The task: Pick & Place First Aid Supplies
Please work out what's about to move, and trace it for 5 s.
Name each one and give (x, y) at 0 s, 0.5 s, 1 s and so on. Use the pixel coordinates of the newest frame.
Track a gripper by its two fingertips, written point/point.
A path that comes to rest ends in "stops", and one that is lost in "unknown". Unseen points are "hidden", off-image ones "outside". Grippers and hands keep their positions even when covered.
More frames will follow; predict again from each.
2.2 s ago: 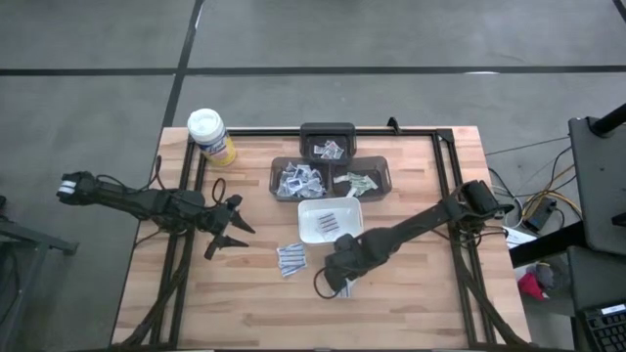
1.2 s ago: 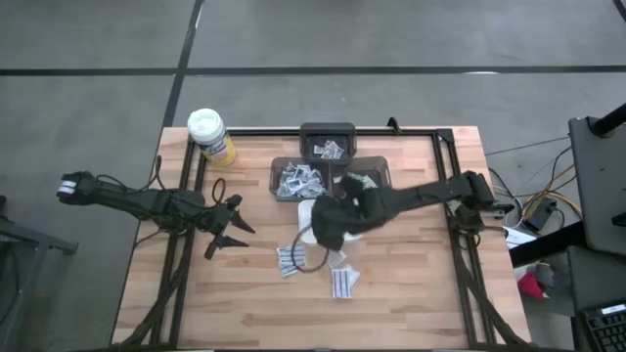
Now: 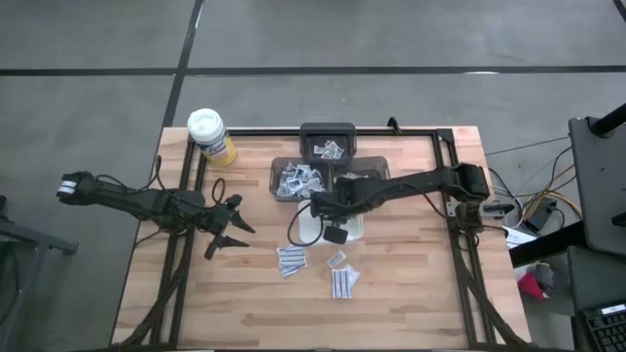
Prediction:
robot's right gripper: (332, 213)/(332, 213) (335, 216)/(335, 216) (335, 214)/(335, 214) (335, 217)/(335, 217) (333, 217)/(334, 212) (330, 235)/(331, 230) (343, 282)/(343, 277) (344, 302)/(344, 297) (340, 306)/(340, 299) stops

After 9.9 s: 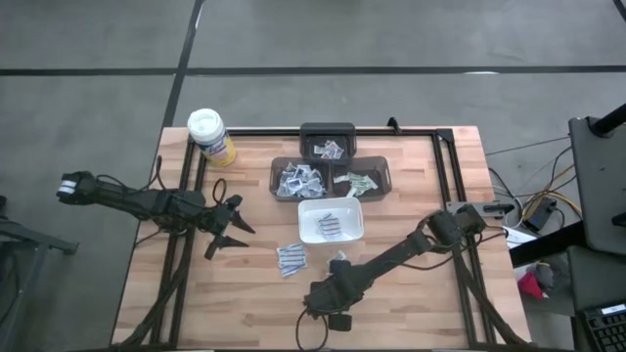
blue-striped bandage strip: hidden hidden hidden (338, 282) hidden hidden hidden hidden (322, 221) (323, 223) hidden
robot's right gripper: (336, 300)/(336, 296) (333, 303)/(334, 296) (336, 301)/(336, 294) (336, 296)/(336, 293) (339, 298)/(339, 298) (338, 302)/(338, 302) (334, 296)/(334, 296) (322, 254)/(322, 254) (321, 235)/(321, 235) (328, 226)/(328, 226) (339, 227)/(339, 227)

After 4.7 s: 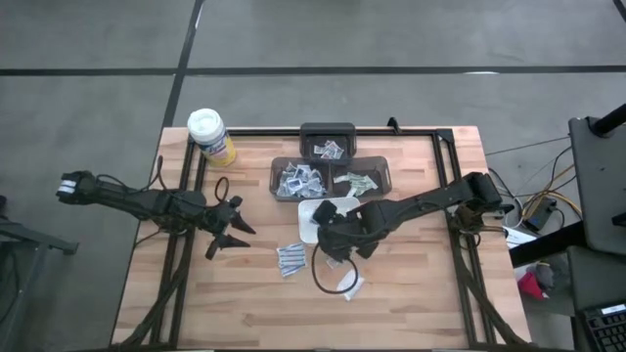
robot's right gripper: (333, 229)/(333, 229) (339, 226)/(339, 226) (338, 231)/(338, 231) (339, 227)/(339, 227) (338, 228)/(338, 228) (340, 230)/(340, 230) (342, 231)/(342, 231) (340, 222)/(336, 220) (337, 231)/(335, 227) (368, 232)/(367, 229) (387, 237)/(388, 233)

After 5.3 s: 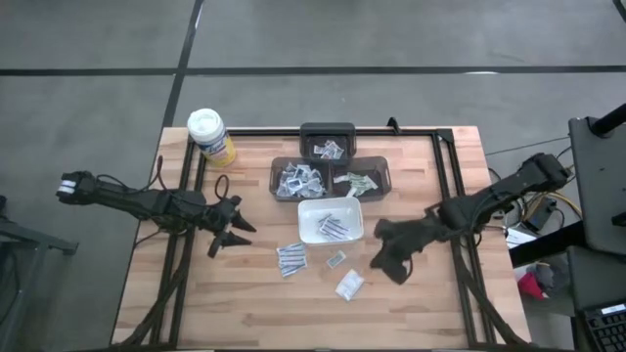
robot's right gripper: (371, 265)/(372, 263) (363, 297)/(364, 294) (356, 298)/(358, 296) (353, 296)/(359, 289) (356, 288)/(362, 282) (358, 287)/(364, 281) (370, 285)/(375, 279) (370, 284)/(375, 278) (363, 280)/(368, 274) (368, 277)/(371, 272) (371, 275)/(372, 274)

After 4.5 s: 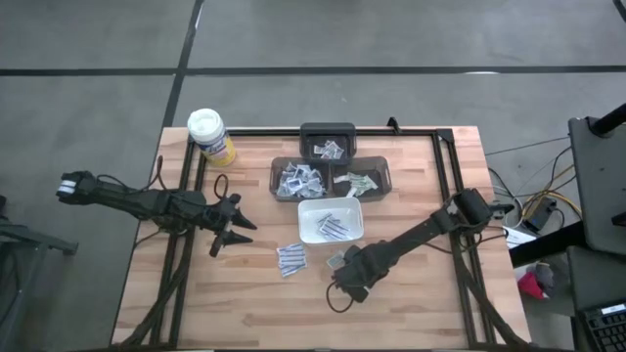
white gauze packet: (359, 284) hidden hidden hidden hidden hidden hidden hidden hidden (327, 221) (328, 224)
robot's right gripper: (368, 277)/(371, 272) (371, 275)/(372, 274) (379, 263)/(379, 263) (349, 241)/(349, 241) (334, 212)/(334, 212) (336, 218)/(336, 218) (334, 222)/(334, 222) (333, 213)/(333, 213) (334, 219)/(335, 219) (338, 218)/(338, 218) (339, 221)/(340, 221)

